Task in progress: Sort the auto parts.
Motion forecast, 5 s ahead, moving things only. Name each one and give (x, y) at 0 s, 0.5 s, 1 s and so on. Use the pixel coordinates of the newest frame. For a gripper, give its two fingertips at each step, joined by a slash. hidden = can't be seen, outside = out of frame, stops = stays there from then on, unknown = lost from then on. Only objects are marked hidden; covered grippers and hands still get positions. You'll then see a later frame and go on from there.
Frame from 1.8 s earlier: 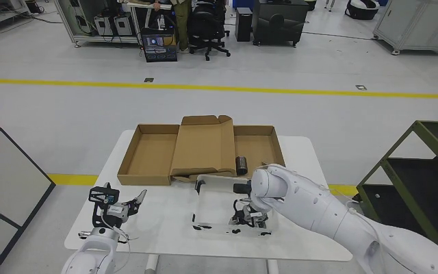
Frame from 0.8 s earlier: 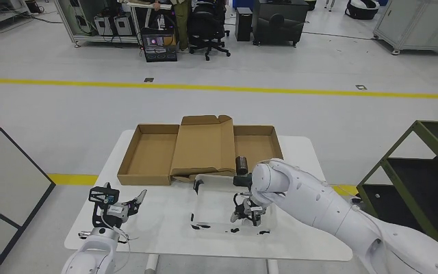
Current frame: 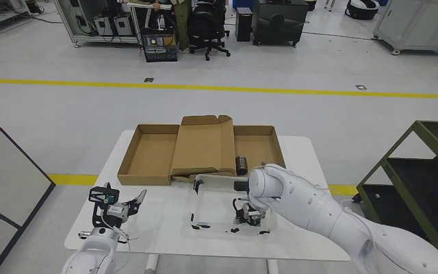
white ring: hidden (214, 224) (206, 219) stops
left gripper: (108, 183)/(146, 190) (108, 183)/(146, 190) (108, 183)/(146, 190) (108, 183)/(146, 190) (129, 166)/(165, 185) (152, 155)/(177, 181) (173, 158)/(196, 186) (194, 163)/(216, 192) (201, 169)/(222, 197) (204, 177)/(224, 201) (201, 188)/(218, 210)
right gripper: (235, 223)/(246, 225) (234, 216)/(242, 220) (232, 205)/(233, 209) (265, 191)/(262, 194) (287, 196)/(285, 199) (291, 199)/(288, 201) stops

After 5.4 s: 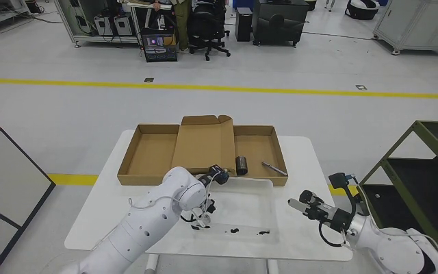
white ring: (203, 221) (203, 221) (203, 221) (203, 222) (203, 223) (204, 222) (201, 210) (194, 181) (186, 152) (175, 139) (165, 142)
left gripper: (197, 200)/(209, 221) (196, 209)/(207, 223) (197, 213)/(206, 224) (197, 217)/(205, 225) (199, 220)/(205, 225) (201, 220)/(205, 224) (199, 208)/(202, 212) (192, 179)/(194, 183) (185, 149)/(187, 154) (173, 136)/(175, 141) (163, 139)/(165, 144)

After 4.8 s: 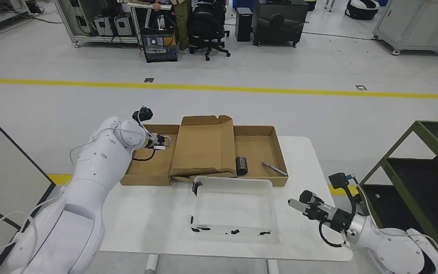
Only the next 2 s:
white ring: (166, 140) (164, 145) (167, 145) (171, 146) (174, 147)
left gripper: (164, 138)/(166, 142) (162, 142)/(163, 147) (164, 135)/(166, 140) (167, 129)/(169, 133) (169, 124)/(171, 128)

